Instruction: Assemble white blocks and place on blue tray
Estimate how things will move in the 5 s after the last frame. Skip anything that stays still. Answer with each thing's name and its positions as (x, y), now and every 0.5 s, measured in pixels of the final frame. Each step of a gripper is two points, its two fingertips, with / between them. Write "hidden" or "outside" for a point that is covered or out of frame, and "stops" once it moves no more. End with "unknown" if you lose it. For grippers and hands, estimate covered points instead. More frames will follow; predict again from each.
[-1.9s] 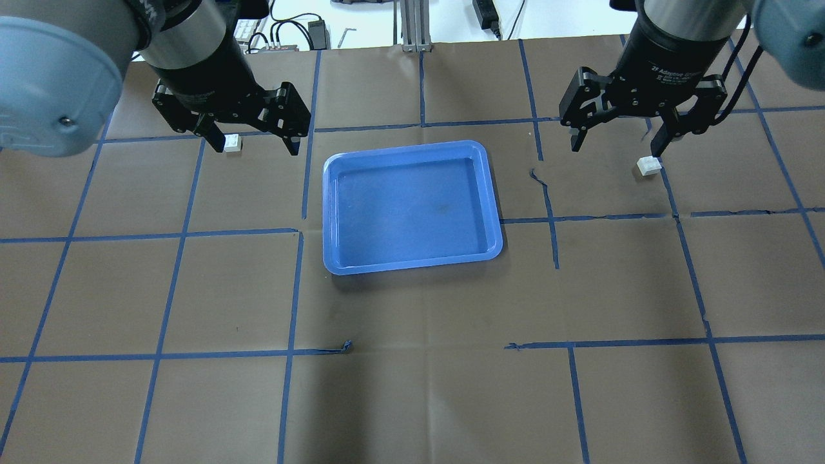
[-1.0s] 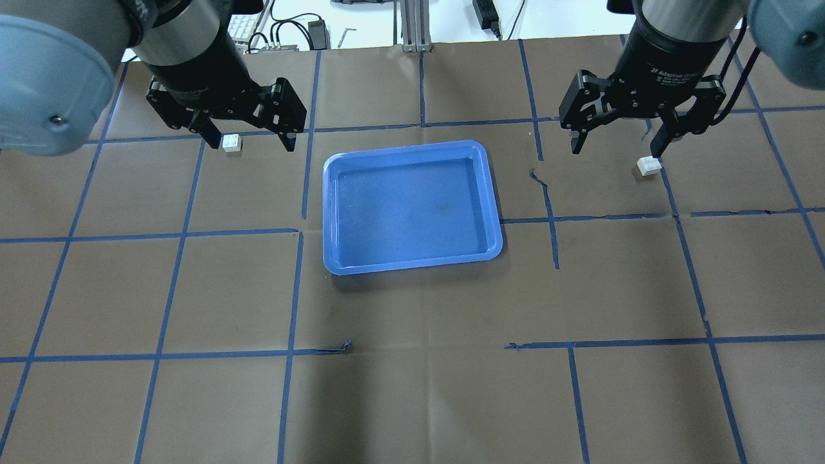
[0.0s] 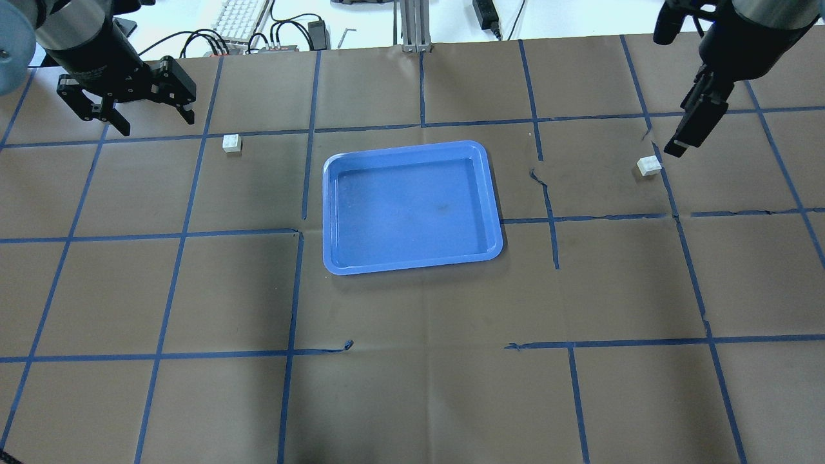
white studded block: (232, 143) (232, 143) (232, 143) (232, 143) (257, 139) (285, 134) (316, 133) (377, 185) (401, 212) (404, 219) (405, 223)
white studded block: (648, 165) (648, 165) (648, 165) (648, 165) (648, 163) (648, 160) (648, 156) (659, 139) (649, 144) (621, 157) (605, 162)
robot's left gripper: (132, 130)/(191, 119) (166, 116)/(212, 116) (201, 135)/(240, 137) (215, 139)/(250, 141) (224, 143)/(245, 144) (230, 128)/(242, 133) (305, 127)/(314, 137) (382, 177)/(386, 192) (398, 207)/(401, 221) (401, 211)/(404, 226) (402, 212)/(404, 227)
robot's right gripper: (667, 152)/(684, 111) (698, 139)/(682, 94) (683, 141)/(666, 101) (661, 170)/(646, 133) (655, 181)/(639, 146) (654, 177)/(640, 144) (647, 165)/(642, 151) (660, 148)/(654, 133) (650, 154)/(645, 138) (616, 169)/(615, 152) (600, 172)/(600, 155)

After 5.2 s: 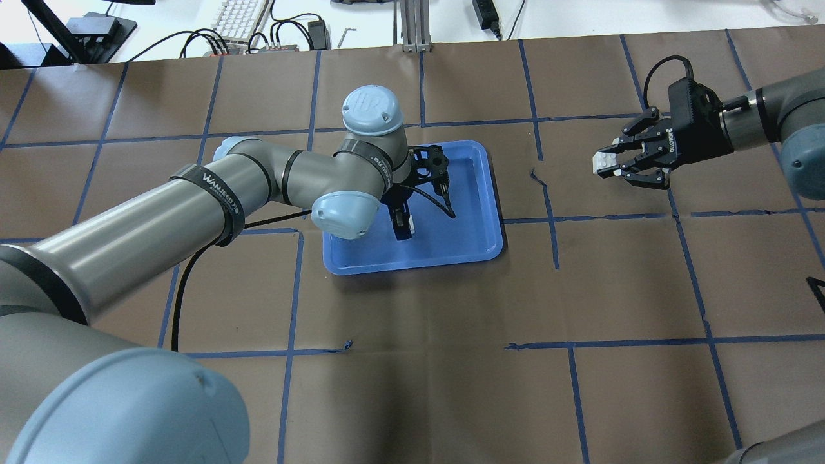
white studded block: (603, 162) (603, 162) (579, 159) (529, 155) (482, 168) (446, 195) (432, 213) (425, 220) (420, 224) stops
robot's left gripper: (399, 200)/(405, 231) (375, 167)/(385, 208) (305, 149)/(323, 191) (250, 156)/(292, 190) (218, 153)/(279, 165) (204, 153)/(270, 152) (201, 154)/(267, 150) (198, 150)/(265, 146) (195, 147)/(264, 139) stops
robot's right gripper: (600, 172)/(599, 155) (599, 172)/(599, 154) (585, 171)/(584, 153) (517, 164)/(517, 146) (453, 176)/(454, 159) (437, 204)/(438, 188) (428, 222)/(428, 207) (419, 231)/(418, 215) stops

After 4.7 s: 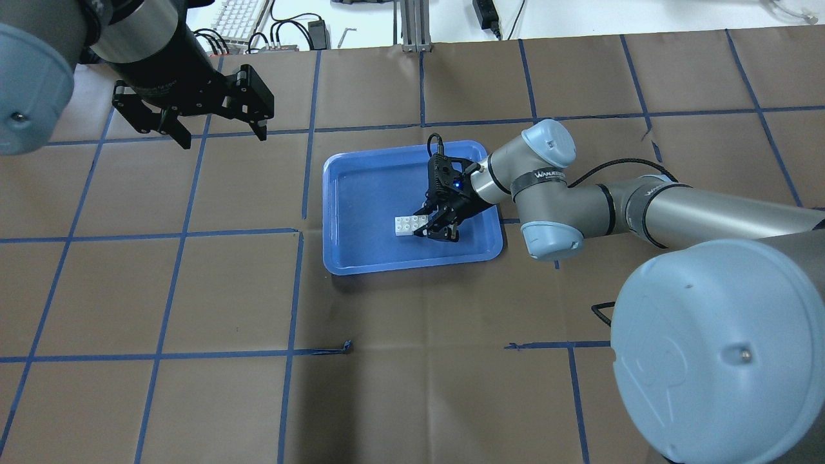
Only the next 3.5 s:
robot's right gripper: (417, 234)/(417, 218) (417, 234)/(417, 219) (417, 234)/(417, 219) (417, 235)/(417, 218) (418, 235)/(421, 201) (436, 200)/(451, 162) (470, 182)/(501, 150) (524, 168)/(578, 152)

